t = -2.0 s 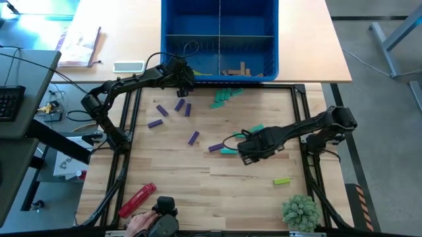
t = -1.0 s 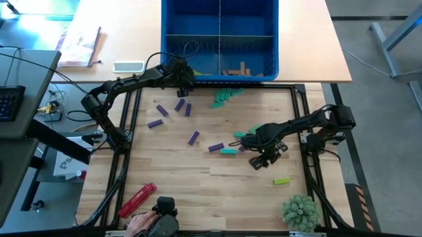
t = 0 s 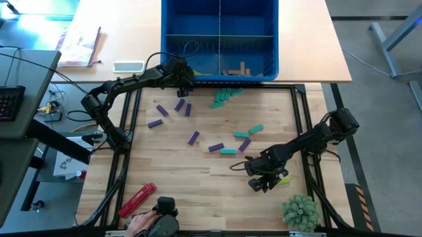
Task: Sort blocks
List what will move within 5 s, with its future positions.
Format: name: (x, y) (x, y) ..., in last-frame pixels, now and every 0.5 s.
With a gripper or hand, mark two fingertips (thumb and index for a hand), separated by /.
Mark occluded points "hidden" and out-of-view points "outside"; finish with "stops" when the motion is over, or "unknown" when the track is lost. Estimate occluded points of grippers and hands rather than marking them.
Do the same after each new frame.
robot's right gripper: (264, 192)/(269, 190) (270, 193)/(275, 191) (277, 194)/(281, 191) (279, 186)/(282, 180) (278, 188)/(279, 182) (282, 187)/(281, 178) (282, 189)/(281, 178) (284, 186)/(282, 176) (284, 185)/(283, 177) (281, 187)/(281, 183) (281, 186)/(281, 183)

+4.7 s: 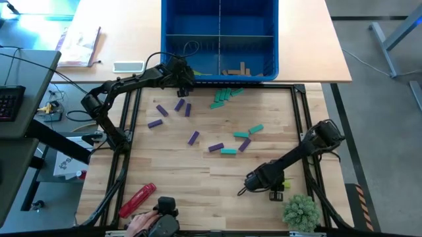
yellow-green block: (283, 184) (281, 184) hidden hidden hidden (206, 67) (207, 69) stops
robot's right gripper: (281, 187)/(281, 183) (280, 185)/(281, 181) (269, 174)/(270, 170) (243, 133)/(246, 130) (214, 98)/(217, 95) (203, 68)/(205, 65) (207, 60)/(213, 57) (214, 81)/(220, 73) (245, 126)/(252, 119) (251, 149)/(256, 140) (250, 137)/(251, 128)

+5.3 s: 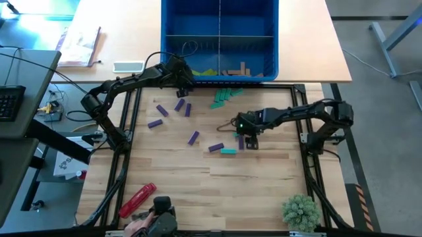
purple block: (241, 142) hidden hidden hidden (233, 30) (246, 22) hidden hidden hidden hidden hidden
hand on the right: outside outside outside outside (270, 213)/(275, 203) (274, 194)/(271, 186) (279, 182)/(269, 178) (272, 211)/(273, 202) (264, 226)/(267, 216) (259, 221)/(263, 211) (258, 220)/(261, 211)
robot's left gripper: (187, 77)/(187, 81) (186, 77)/(187, 81) (185, 76)/(187, 80) (185, 76)/(186, 80) (186, 77)/(187, 80) (186, 76)/(187, 80) (185, 77)/(186, 80) (185, 75)/(186, 79) (186, 75)/(187, 79) (187, 75)/(188, 79) (188, 69)/(190, 75)
robot's right gripper: (246, 140)/(246, 130) (246, 145)/(238, 140) (246, 147)/(242, 144) (239, 135)/(237, 132) (225, 60)/(227, 56) (244, 22)/(248, 19) (251, 25)/(256, 22) (239, 44)/(243, 36) (232, 80)/(234, 72) (233, 84)/(235, 77) (236, 83)/(236, 81)

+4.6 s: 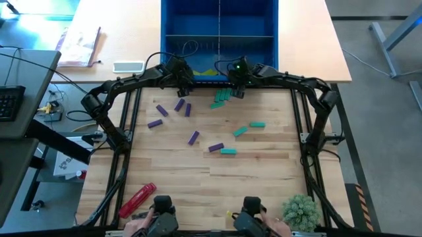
robot's left gripper: (187, 75)/(188, 79) (185, 68)/(187, 74) (174, 102)/(176, 108) (172, 100)/(177, 104) (172, 106)/(176, 110) (176, 106)/(180, 110) (179, 100)/(185, 104) (184, 101)/(191, 105) (178, 103)/(185, 106) (181, 108)/(187, 112) (181, 114)/(186, 119)

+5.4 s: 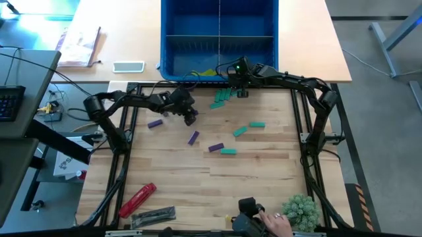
purple block: (191, 115) (197, 102) (202, 89) (211, 61) (229, 23) hidden hidden hidden hidden hidden hidden
hand on the left: outside outside outside outside (210, 178)/(220, 179) (213, 176)/(224, 179) (207, 182)/(213, 173) outside outside outside outside
robot's left gripper: (192, 109)/(196, 115) (192, 113)/(194, 119) (196, 114)/(196, 116) (207, 55)/(209, 57) (230, 23)/(231, 25) (231, 21)/(235, 25) (230, 18)/(235, 23) (229, 51)/(227, 58) (219, 93)/(218, 96) (200, 90)/(200, 91) (192, 76)/(192, 79)

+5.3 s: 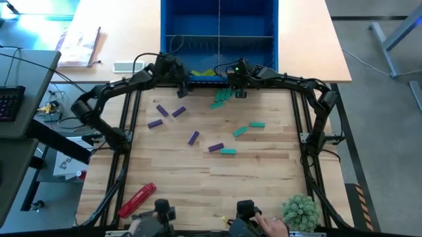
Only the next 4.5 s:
purple block: (179, 112) (179, 112) (179, 112) (179, 112) (179, 112) (179, 112) (179, 112) (179, 112) hidden (196, 130)
hand on the left: (152, 222)/(156, 214) (141, 224)/(148, 217) (141, 225)/(149, 217) (141, 225)/(149, 218) (141, 225)/(150, 218) (143, 224)/(151, 216) (145, 224)/(152, 214) stops
robot's right gripper: (233, 84)/(233, 81) (232, 82)/(232, 78) (230, 89)/(231, 82) (208, 103)/(209, 96) (185, 115)/(188, 109) (182, 106)/(184, 104) (181, 102)/(181, 102) (177, 107)/(177, 107) (185, 122)/(185, 122) (203, 100)/(203, 100)

